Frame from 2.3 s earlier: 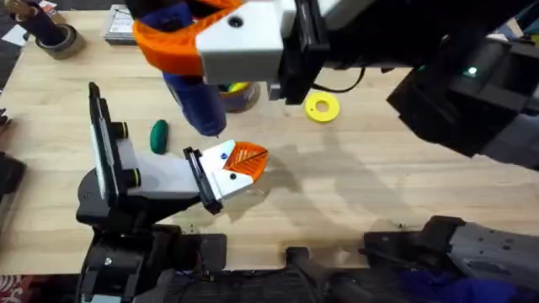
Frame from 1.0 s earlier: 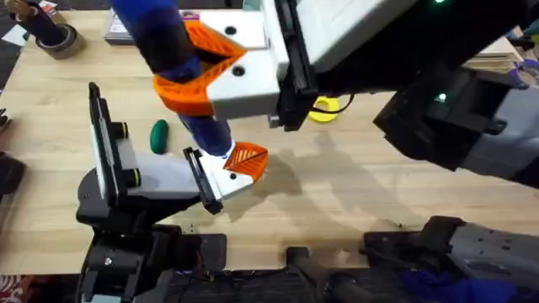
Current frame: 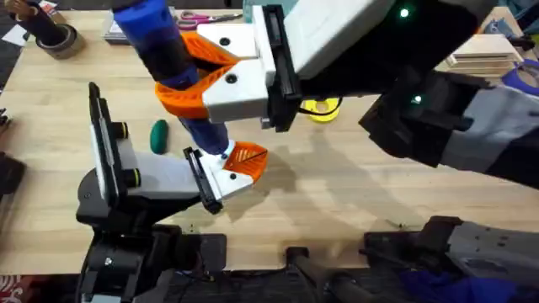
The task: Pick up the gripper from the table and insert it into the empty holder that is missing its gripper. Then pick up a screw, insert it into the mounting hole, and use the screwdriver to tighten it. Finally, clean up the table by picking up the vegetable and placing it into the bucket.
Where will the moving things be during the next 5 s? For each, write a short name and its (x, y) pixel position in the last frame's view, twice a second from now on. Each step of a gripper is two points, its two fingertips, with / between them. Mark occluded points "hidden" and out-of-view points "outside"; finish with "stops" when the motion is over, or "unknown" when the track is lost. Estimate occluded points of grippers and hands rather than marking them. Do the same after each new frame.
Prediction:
blue electric screwdriver: (177, 78) (177, 79) (178, 81) (179, 83) (180, 84) (180, 84) (180, 84) (180, 87) (184, 92) (186, 89) (188, 83)
robot's right gripper: (153, 76)/(153, 76) (154, 79)/(154, 79) (155, 80)/(155, 80) (155, 80)/(155, 80) (157, 85)/(157, 85) (158, 86)/(158, 86) (158, 86)/(158, 86) (158, 90)/(158, 90) (164, 100)/(164, 100) (164, 97)/(164, 97) (164, 88)/(164, 88)

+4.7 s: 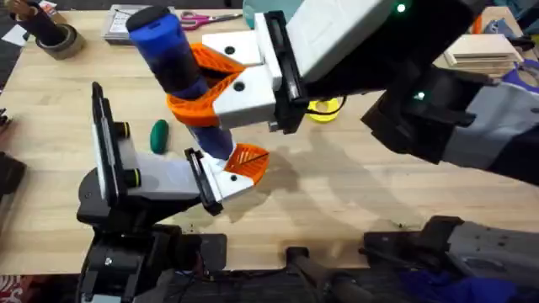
blue electric screwdriver: (186, 86) (190, 81) (193, 76) (193, 77) (191, 81) (190, 82) (189, 81) (183, 75) (180, 72) (167, 46) (151, 22)
robot's right gripper: (163, 90)/(163, 90) (164, 88)/(164, 88) (174, 76)/(174, 76) (171, 81)/(171, 81) (171, 84)/(171, 84) (169, 88)/(169, 88) (168, 86)/(168, 86) (160, 80)/(160, 80) (157, 77)/(157, 77) (128, 36)/(128, 36) outside

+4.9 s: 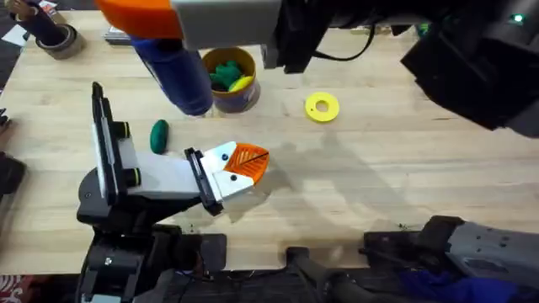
blue electric screwdriver: (152, 21) (150, 24) (174, 70) (182, 75) (183, 76) (183, 78) (185, 82) (187, 86) (185, 82) (183, 78) (179, 62)
robot's right gripper: outside outside (146, 72)/(146, 72) (159, 79)/(159, 79) (158, 78)/(158, 78) (158, 81)/(158, 81) (159, 84)/(159, 84) (164, 91)/(164, 91) (163, 89)/(163, 89) (160, 84)/(160, 84) (153, 63)/(153, 63)

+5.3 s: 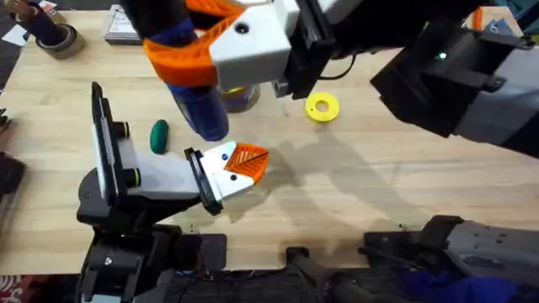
blue electric screwdriver: (175, 47) (181, 62) (187, 75) (184, 78) (186, 81) (191, 80) (192, 76) (193, 82) (191, 99) (201, 95) (213, 88)
robot's right gripper: (137, 35)/(137, 35) (150, 63)/(150, 63) (161, 78)/(161, 78) (160, 86)/(160, 86) (160, 87)/(160, 87) (168, 85)/(168, 85) (174, 83)/(174, 83) (172, 86)/(172, 86) (169, 110)/(169, 110) (192, 93)/(192, 93) (192, 95)/(192, 95)

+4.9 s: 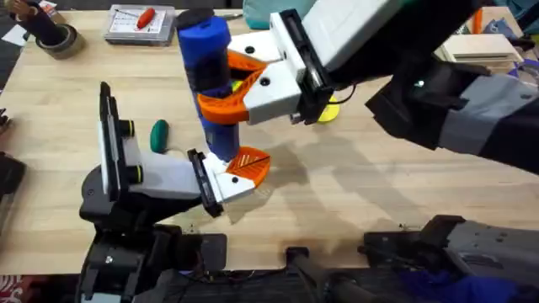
blue electric screwdriver: (213, 88) (211, 87) (194, 61) (195, 31) (234, 26) (340, 13) (381, 43) (378, 76) (376, 84) (376, 79) (376, 79)
robot's left gripper: (270, 159)/(270, 159) (270, 158)/(270, 158) (268, 155)/(268, 155) (268, 154)/(268, 154) (267, 153)/(267, 153) (267, 153)/(267, 153) (267, 153)/(267, 153) (267, 153)/(267, 153) (256, 133)/(280, 175) (217, 88)/(259, 127) (140, 98)/(194, 106)
robot's right gripper: (192, 95)/(192, 95) (191, 97)/(191, 97) (172, 74)/(172, 74) outside outside outside (363, 60)/(363, 60) (363, 98)/(361, 75) (375, 22)/outside outside (367, 104)/(408, 74)

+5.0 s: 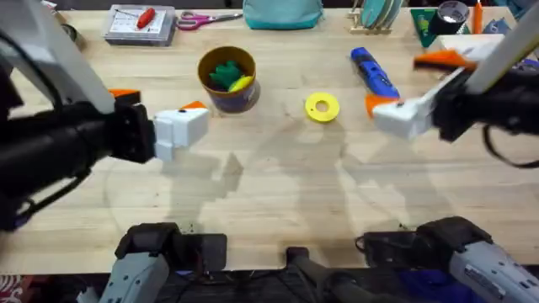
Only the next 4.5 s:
green toy cucumber: hidden (159, 136) (159, 136) (159, 136) (157, 136) (152, 133) (148, 85) (157, 29) (215, 51) (226, 66)
robot's left gripper: (145, 96)/(199, 105) (129, 102)/(183, 107) (116, 127)/(166, 124) (135, 135)/(174, 131) (145, 140)/(171, 139) (158, 138)/(158, 138) (134, 85)/(134, 85) (169, 27)/(169, 27) (228, 58)/(228, 58) (212, 59)/(248, 65)
robot's right gripper: (370, 97)/(412, 66) (363, 113)/(402, 85) (363, 113)/(402, 85) (363, 114)/(402, 86) (363, 114)/(402, 86) (363, 114)/(402, 86) (363, 107)/(403, 78) stops

